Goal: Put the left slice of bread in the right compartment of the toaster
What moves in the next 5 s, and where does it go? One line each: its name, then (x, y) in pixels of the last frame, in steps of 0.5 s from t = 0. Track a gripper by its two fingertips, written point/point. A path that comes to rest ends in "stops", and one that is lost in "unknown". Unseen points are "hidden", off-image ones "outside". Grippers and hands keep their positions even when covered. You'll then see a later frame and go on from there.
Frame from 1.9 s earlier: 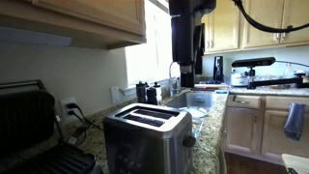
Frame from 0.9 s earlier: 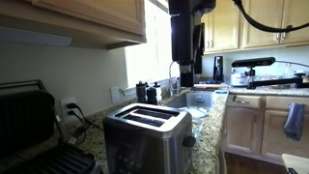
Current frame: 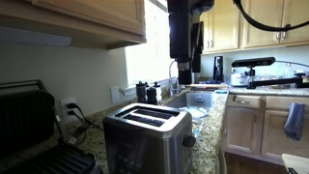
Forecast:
gripper: (194, 72)/(185, 84) (193, 66)/(180, 73) (195, 64)/(180, 71) (198, 64)/(183, 69) (202, 63)/(189, 67) (202, 60)/(193, 63) (203, 58)/(197, 61) (203, 58)/(200, 61) (203, 59)/(201, 62) (202, 63)/(201, 67) (202, 67)/(200, 72)

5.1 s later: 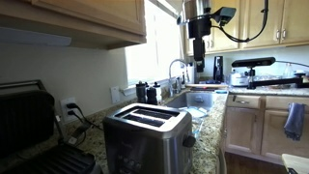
gripper: (201, 68)/(200, 72) (200, 68)/(198, 72) (200, 72)/(198, 76) (196, 79)/(193, 85) (192, 83)/(189, 89) (190, 84)/(187, 90) (190, 85)/(187, 91) (190, 85)/(187, 91) (191, 86)/(188, 92) (191, 95)/(188, 102) (191, 105)/(188, 113)

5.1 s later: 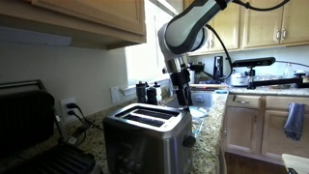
gripper: (191, 106)/(188, 113) (192, 109)/(189, 117) (191, 112)/(188, 121) (189, 114)/(186, 122) (189, 116)/(186, 124) (189, 117)/(186, 125) (189, 118)/(186, 126) (190, 118)/(187, 126) (190, 119)/(187, 127) (190, 121)/(187, 129) (190, 124)/(187, 130)

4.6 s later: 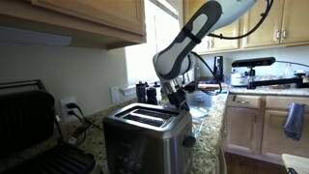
slice of bread: hidden hidden hidden hidden hidden (186, 124) (189, 122) (189, 119) (189, 117) (189, 113) (189, 109)
gripper: (190, 121)/(187, 130) (189, 124)/(187, 130) (188, 126)/(188, 128) (188, 126)/(187, 127) (189, 123)/(188, 124) (193, 121)/(193, 123) (195, 119)/(195, 120) (196, 116)/(195, 117) (195, 113)/(195, 115) (195, 109)/(195, 110) (196, 106)/(196, 107)

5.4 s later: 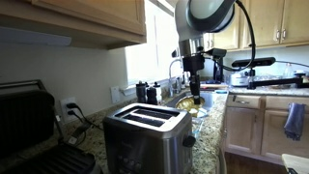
slice of bread: (190, 106) (190, 102) (189, 99) (187, 97) (184, 95) (184, 92) (183, 91) (183, 92) (179, 94) (176, 98) (173, 99)
gripper: (197, 103)/(197, 104) (198, 99)/(198, 100) (197, 96)/(197, 97) (195, 94)/(195, 95) (192, 92)/(192, 93) (193, 88)/(193, 89) (192, 87)/(192, 89) (191, 88)/(191, 89) (188, 89)/(188, 91) (185, 94)/(185, 95) (183, 94)/(183, 96)

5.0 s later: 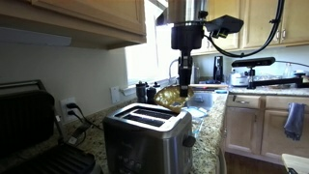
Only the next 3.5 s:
slice of bread: (173, 99) (170, 100) (166, 102) (164, 103) (161, 104) (154, 105) hidden hidden
gripper: (183, 94)/(183, 96) (179, 96)/(179, 97) (175, 99)/(174, 100) (173, 99)/(173, 100) (170, 100)/(169, 102) (162, 103)/(161, 104) (161, 99)/(157, 105) (162, 94)/(155, 103)

